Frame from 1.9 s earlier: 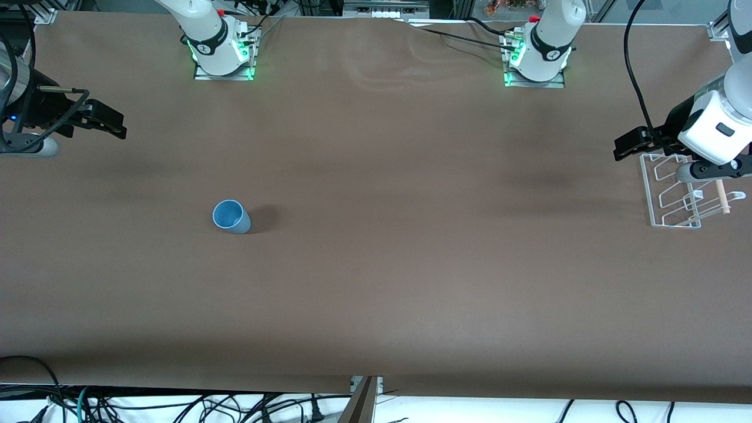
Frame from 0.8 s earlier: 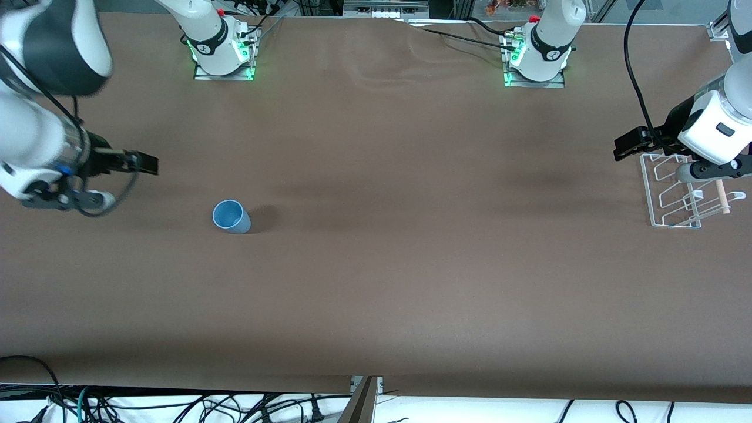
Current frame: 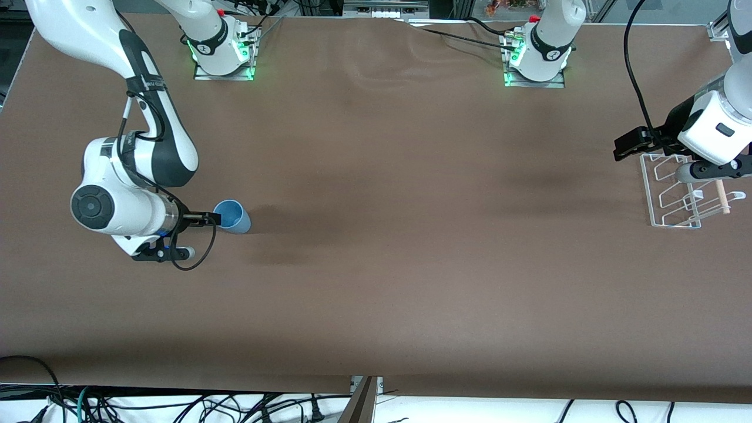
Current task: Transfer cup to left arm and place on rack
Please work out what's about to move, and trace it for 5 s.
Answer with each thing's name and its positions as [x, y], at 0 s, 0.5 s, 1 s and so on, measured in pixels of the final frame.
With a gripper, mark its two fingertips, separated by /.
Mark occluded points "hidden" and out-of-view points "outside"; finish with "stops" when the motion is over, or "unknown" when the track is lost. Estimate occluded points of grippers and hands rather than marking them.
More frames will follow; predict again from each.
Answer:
blue plastic cup: [231, 216] [231, 216] [234, 217] [238, 218] [258, 220] [306, 217] [356, 219] [392, 217] [412, 211] [426, 206] [427, 206]
robot's left gripper: [617, 156]/[662, 150] [616, 156]/[661, 151] [616, 158]/[661, 153] [616, 158]/[661, 153] [615, 158]/[661, 153] [615, 158]/[661, 153] [608, 157]/[654, 153] [572, 161]/[616, 162] [530, 184]/[566, 208] [477, 179]/[496, 215] [465, 186]/[472, 222]
robot's right gripper: [181, 221]/[215, 221] [189, 216]/[221, 216] [201, 214]/[223, 213] [214, 214]/[216, 214] [241, 220]/[243, 220] [290, 215]/[292, 215] [343, 214]/[344, 214] [375, 214]/[376, 214] [400, 207]/[401, 207] [408, 203]/[410, 203] [409, 203]/[411, 203]

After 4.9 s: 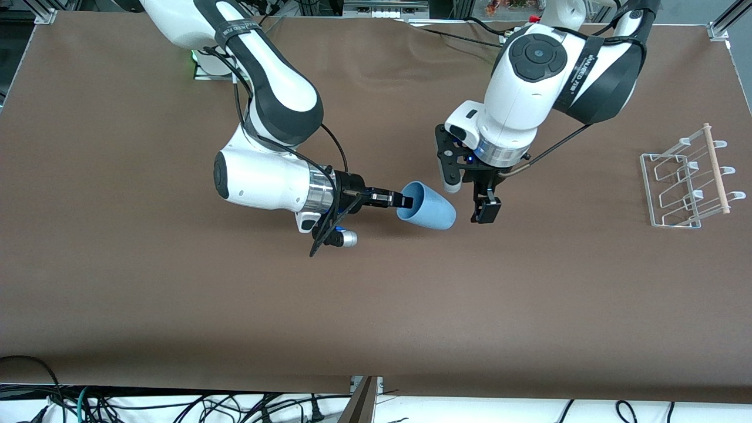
blue plastic cup: [427, 206] [427, 206] [427, 206] [427, 204] [427, 202] [427, 202] [458, 203] [519, 198] [615, 171] hidden hidden
robot's left gripper: [467, 183]/[476, 220] [459, 191]/[465, 226] [447, 189]/[456, 224] [438, 191]/[448, 226] [436, 193]/[446, 226] [436, 200]/[444, 225] [456, 202]/[467, 227] [532, 179]/[549, 204] [625, 142]/[647, 159] [672, 118]/[697, 133] [691, 96]/[712, 115]
robot's right gripper: [409, 203]/[410, 203] [409, 203]/[411, 203] [409, 202]/[411, 202] [411, 199]/[412, 200] [411, 198]/[412, 199] [409, 197]/[412, 197] [371, 206]/[390, 209] [303, 210]/[328, 213] [197, 212]/[225, 210] [106, 194]/[147, 192] [42, 159]/[92, 160]

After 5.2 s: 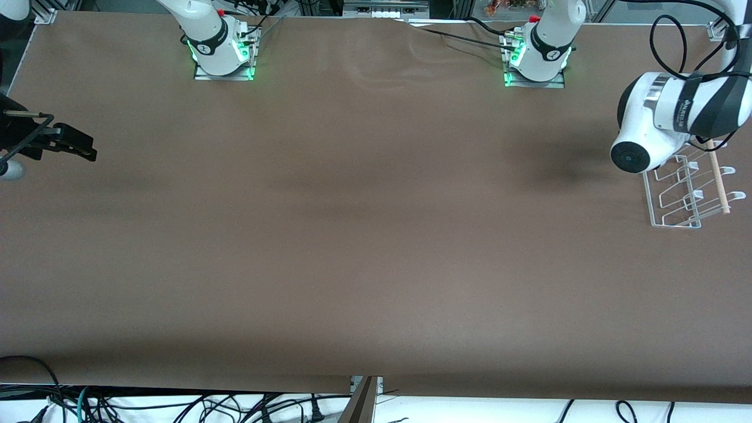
robot's left gripper: [694, 94]/[714, 113] [708, 97]/[725, 119] [730, 102]/[745, 124] [736, 106]/[750, 129] [732, 109]/[747, 131] [735, 109]/[750, 131] [733, 112]/[748, 133] [727, 113]/[743, 135] [723, 112]/[743, 141] [705, 114]/[734, 141] [679, 120]/[719, 144]

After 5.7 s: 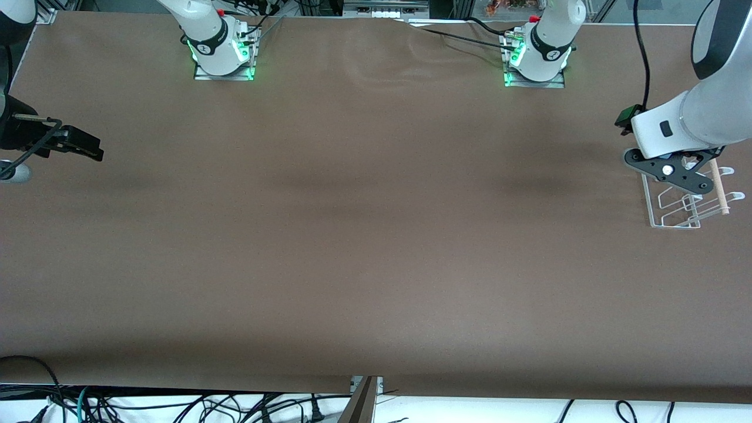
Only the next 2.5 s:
robot's left gripper: [628, 131]/[675, 150] [616, 151]/[665, 162] [625, 148]/[673, 156] [622, 144]/[668, 143] [626, 152]/[672, 147] [625, 152]/[671, 147]

